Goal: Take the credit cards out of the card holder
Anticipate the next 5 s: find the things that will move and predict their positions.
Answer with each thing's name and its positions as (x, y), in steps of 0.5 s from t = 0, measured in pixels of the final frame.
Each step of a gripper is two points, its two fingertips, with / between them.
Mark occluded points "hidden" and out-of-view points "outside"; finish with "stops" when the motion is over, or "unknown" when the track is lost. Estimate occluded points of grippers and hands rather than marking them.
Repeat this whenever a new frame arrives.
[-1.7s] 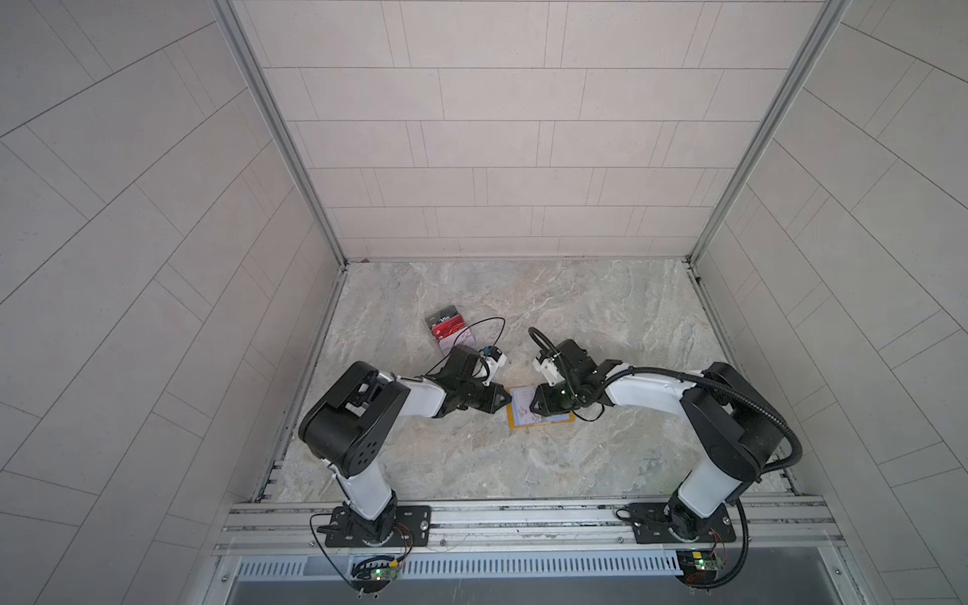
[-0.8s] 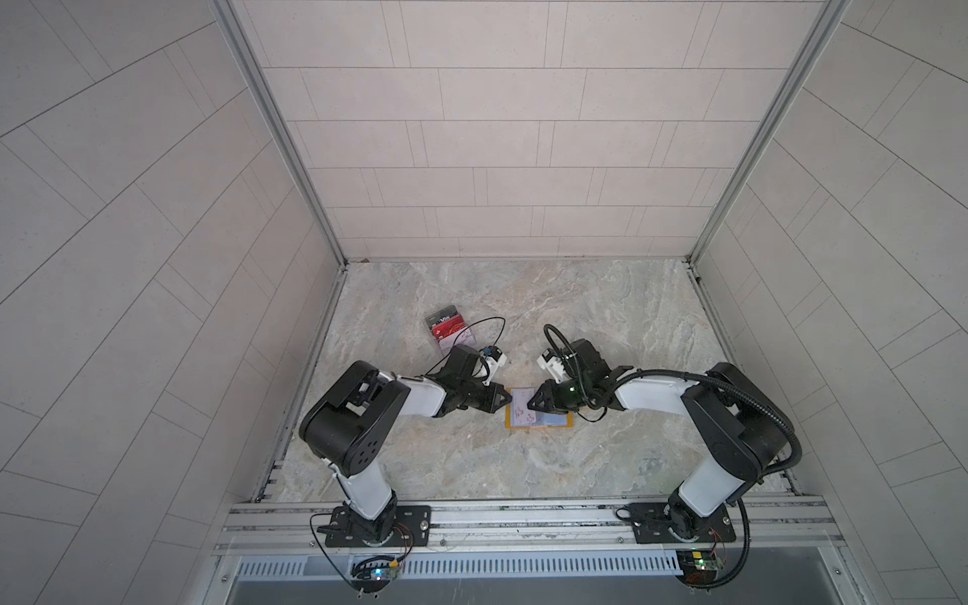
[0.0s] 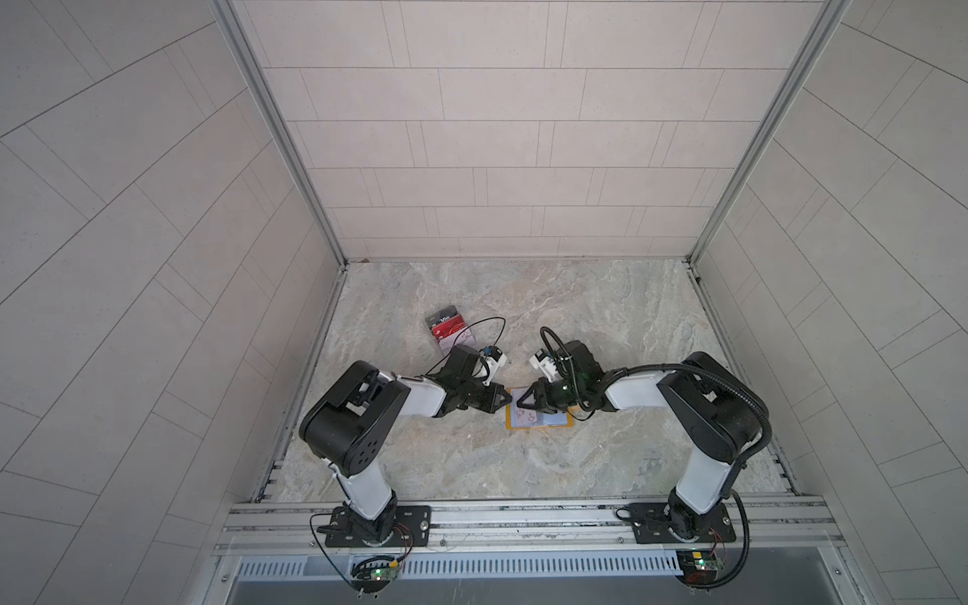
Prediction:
pink patterned credit card: (525, 407) (531, 407) (538, 407) (545, 407) (555, 400) (547, 405) (538, 410) (534, 404) (537, 383) (540, 361) (538, 337)
left gripper: (510, 401)/(511, 396) (511, 401)/(512, 396) (510, 401)/(512, 396) (512, 401)/(514, 396) (514, 396)/(516, 391) (522, 394)/(522, 387) (530, 394)/(529, 386) (533, 395)/(533, 389) (533, 375)/(533, 369) (534, 354)/(534, 349) (529, 333)/(529, 328)
right gripper: (519, 407)/(517, 402) (525, 403)/(524, 399) (532, 404)/(531, 399) (541, 405)/(540, 402) (552, 401)/(552, 398) (544, 406)/(543, 403) (534, 411)/(533, 407) (532, 410)/(531, 405) (537, 402)/(542, 393) (543, 393)/(552, 381) (543, 365)/(551, 355)

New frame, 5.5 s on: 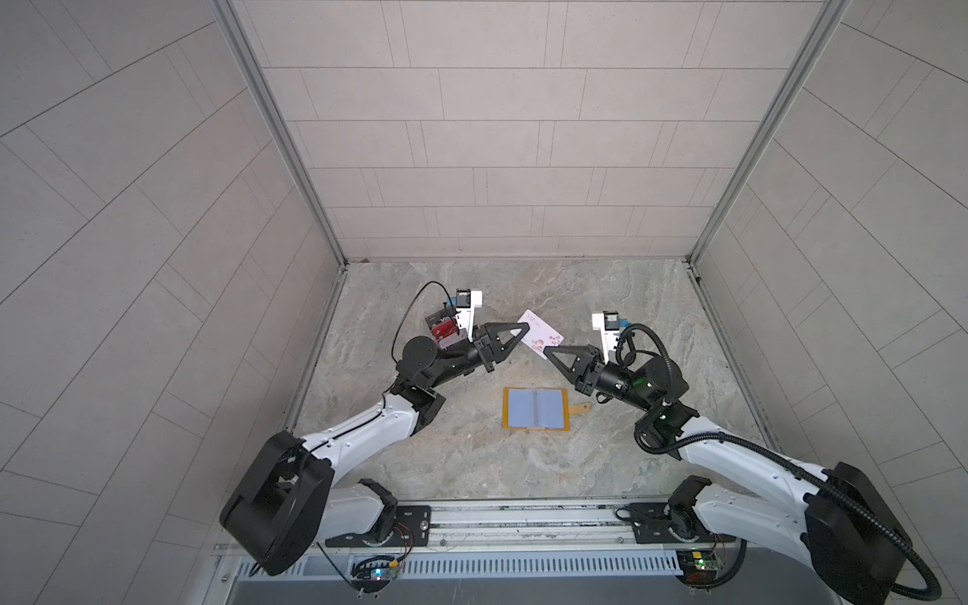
pink patterned credit card: (540, 334) (526, 346) (510, 384) (506, 393) (502, 399) hidden hidden (455, 339) stops
left gripper: (528, 328)/(528, 324) (517, 322)/(505, 310) (508, 377)/(508, 372) (505, 389)/(506, 385) (502, 399)/(504, 394) (479, 369)/(482, 365) (456, 338)/(459, 335) (451, 331)/(454, 328) stops
right gripper: (544, 352)/(546, 348) (538, 361)/(540, 358) (525, 393)/(525, 389) (521, 400)/(521, 395) (519, 405)/(519, 401) (538, 392)/(535, 385) (563, 379)/(558, 367) (591, 378)/(584, 358) (596, 377)/(589, 358) stops

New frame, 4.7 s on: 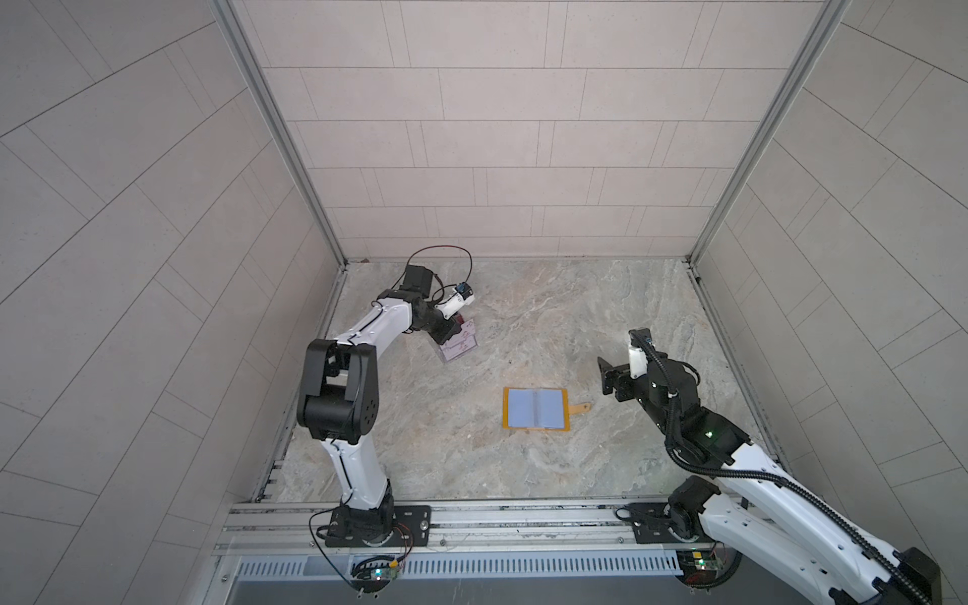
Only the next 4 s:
left gripper: (452, 334)/(455, 331) (445, 339)/(455, 330) (445, 340)/(457, 331) (446, 340)/(458, 332) (437, 342)/(449, 334) (425, 343)/(438, 336) (414, 345)/(427, 338) stops
right gripper: (603, 377)/(597, 357) (602, 377)/(596, 357) (602, 377)/(596, 357) (602, 377)/(596, 357) (607, 368)/(608, 353) (614, 358)/(623, 348) (620, 347)/(638, 343) stops

